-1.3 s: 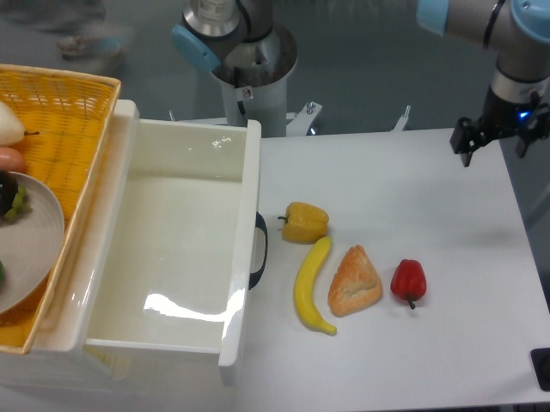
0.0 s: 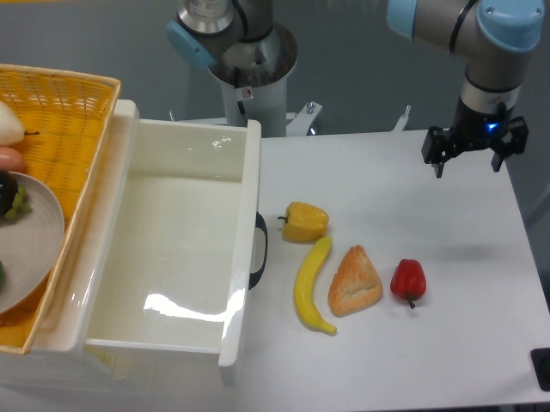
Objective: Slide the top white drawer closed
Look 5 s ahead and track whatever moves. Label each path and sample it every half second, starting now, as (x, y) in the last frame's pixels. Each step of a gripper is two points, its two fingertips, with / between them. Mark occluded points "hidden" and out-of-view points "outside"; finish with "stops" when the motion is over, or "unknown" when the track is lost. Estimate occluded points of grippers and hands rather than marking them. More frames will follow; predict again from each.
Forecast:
gripper: (493, 167)/(441, 173) (480, 174)/(429, 178) (478, 175)/(430, 183) (481, 191)/(436, 202) (485, 197)/(439, 209) (472, 202)/(427, 226) (419, 231)/(371, 250) (385, 252)/(335, 262) (368, 262)/(318, 268) (354, 269)/(305, 273) (347, 270)/(298, 273)

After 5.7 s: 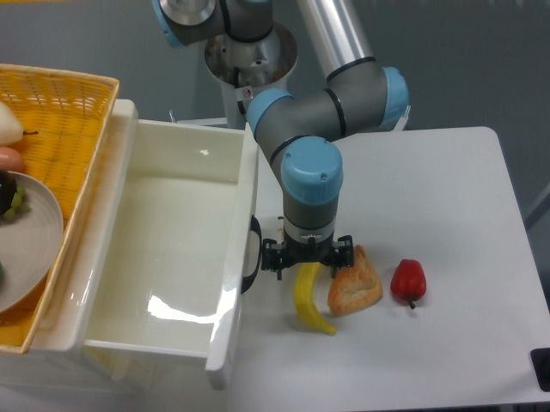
white drawer with black handle: (168, 246) (153, 245) (138, 244) (124, 242) (110, 240) (92, 239) (75, 238) (67, 237) stops
gripper: (332, 272)/(282, 274) (318, 275)/(269, 275) (303, 272)/(252, 271) (287, 271)/(237, 268) (274, 268)/(223, 264) (252, 269)/(202, 262) (235, 267)/(185, 259) (227, 267)/(178, 258) (305, 265)/(253, 264) (440, 229)/(388, 220) (465, 221)/(415, 207)

